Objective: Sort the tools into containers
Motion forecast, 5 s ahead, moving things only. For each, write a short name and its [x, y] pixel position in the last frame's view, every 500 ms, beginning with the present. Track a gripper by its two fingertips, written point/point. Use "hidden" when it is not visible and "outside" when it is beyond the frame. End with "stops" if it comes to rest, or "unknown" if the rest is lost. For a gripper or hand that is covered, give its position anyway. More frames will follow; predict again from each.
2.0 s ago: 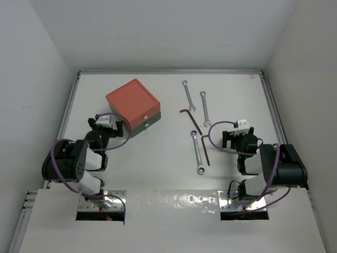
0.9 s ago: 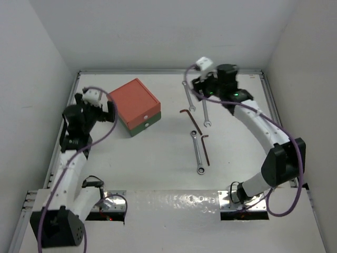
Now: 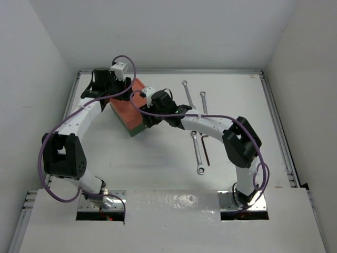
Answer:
red drawer: [135, 105] [135, 105] [134, 104] [135, 105] [139, 111] [143, 116] stops
large brown hex key: [192, 120] hidden hidden hidden hidden [192, 120] [192, 120] [192, 120] [195, 124] [192, 116] [157, 97]
robot's left gripper: [126, 91]/[133, 93] [126, 98]/[131, 99] [127, 97]/[132, 98] [127, 97]/[132, 98] [122, 96]/[127, 97] [121, 95]/[127, 96] [122, 95]/[128, 96] stops
robot's right gripper: [144, 120]/[152, 115] [143, 118]/[149, 114] [143, 117]/[147, 114] [145, 115]/[146, 114] [153, 125]/[154, 124] [159, 142]/[164, 136] [189, 117]/[194, 114] [193, 123]/[198, 121] [198, 125]/[198, 125] [197, 117]/[197, 117] [174, 94]/[174, 94]

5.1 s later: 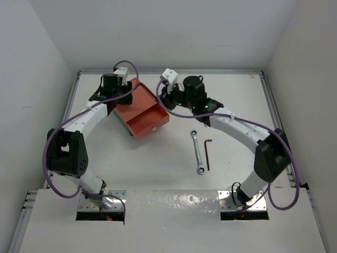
red drawer: [143, 116] [143, 116] [146, 120] [147, 122] stops
large brown hex key: [149, 93] [146, 105] [147, 113] [148, 120] [149, 126] stops
small brown hex key: [207, 154] [207, 154] [207, 154] [207, 154] [207, 154] [208, 154] [209, 154] [209, 148] [201, 120] [152, 109] [150, 126]
robot's right gripper: [158, 97]/[158, 97] [149, 108]/[149, 108] [155, 116]/[155, 116] [156, 121]/[156, 120] [150, 116]/[153, 108] [187, 96]/[198, 92] [207, 151]/[214, 149] [209, 146]/[209, 146] [196, 104]/[196, 104] [146, 108]/[146, 108] [145, 122]/[147, 112]

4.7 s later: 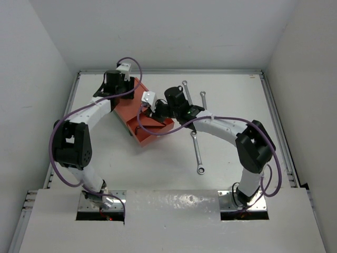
red drawer: [147, 123] [147, 123] [147, 123] [144, 119] [135, 108] [132, 104] stops
small brown hex key: [153, 118] [148, 130] [147, 133] [144, 129] hidden hidden hidden hidden hidden hidden hidden
robot's right gripper: [147, 114]/[147, 114] [143, 120]/[146, 109] [162, 121]/[162, 121] [160, 133]/[160, 133] [148, 117]/[148, 117] [148, 116]/[148, 116] [150, 125]/[153, 123] [145, 127]/[150, 124] [143, 123]/[148, 120] stops

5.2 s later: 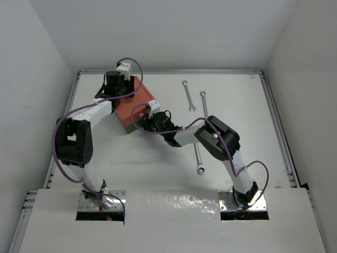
green drawer: [134, 111] [140, 119] [148, 131] stops
silver double-ring wrench: [197, 152] [197, 152] [197, 152] [197, 152] [197, 152] [197, 152] [195, 150] [198, 151] [197, 146] [194, 143] [192, 141]
robot's right gripper: [143, 122]/[145, 121] [151, 131]/[153, 129] [162, 147]/[162, 147] [163, 146]/[170, 137] [194, 147]/[204, 142] [195, 151]/[202, 148] [195, 147]/[196, 147] [197, 147]/[197, 147] [195, 143]/[196, 143] [193, 140]/[193, 139] [191, 138]/[191, 138]

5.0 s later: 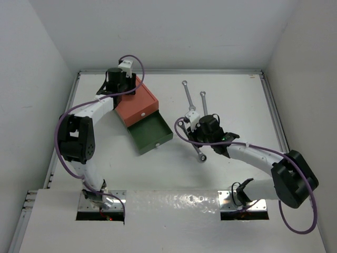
green drawer: [148, 131] [148, 131] [148, 131] [148, 131] [151, 135] [154, 140] stops
silver double-ring wrench: [192, 141] [188, 135] [161, 110] [151, 117] [153, 128] [154, 140] stops
silver combination wrench: [205, 109] [205, 109] [205, 109] [205, 109] [205, 109] [205, 109] [205, 109] [205, 109] [206, 109] [208, 104] [198, 104]
robot's right gripper: [191, 138]/[191, 138] [188, 134]/[188, 133] [162, 105]/[162, 104] [147, 115]/[147, 115] [153, 128]/[153, 128] [147, 131]/[150, 124] [177, 90]/[188, 85] [199, 108]/[213, 106] [208, 109]/[208, 109] [210, 103]/[210, 103] [197, 99]/[197, 99]

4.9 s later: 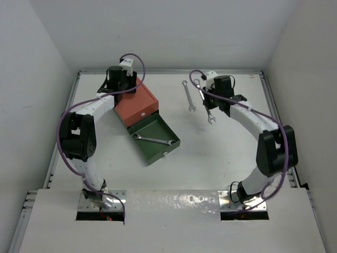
silver combination wrench: [204, 101] [150, 129] [155, 138] stops
silver combination wrench: [189, 96] [189, 96] [189, 96] [189, 96] [189, 96] [188, 101] [201, 122] [200, 122] [200, 125] [177, 110] [153, 134]
robot's right gripper: [205, 102]/[205, 102] [152, 127]/[152, 127] [155, 137]/[157, 127] [163, 86]/[173, 80] [181, 100]/[194, 96] [190, 101]/[190, 101] [201, 123]/[205, 121] [197, 120]/[200, 118] [201, 126]/[201, 126] [180, 108]/[180, 107] [152, 132]/[152, 132]

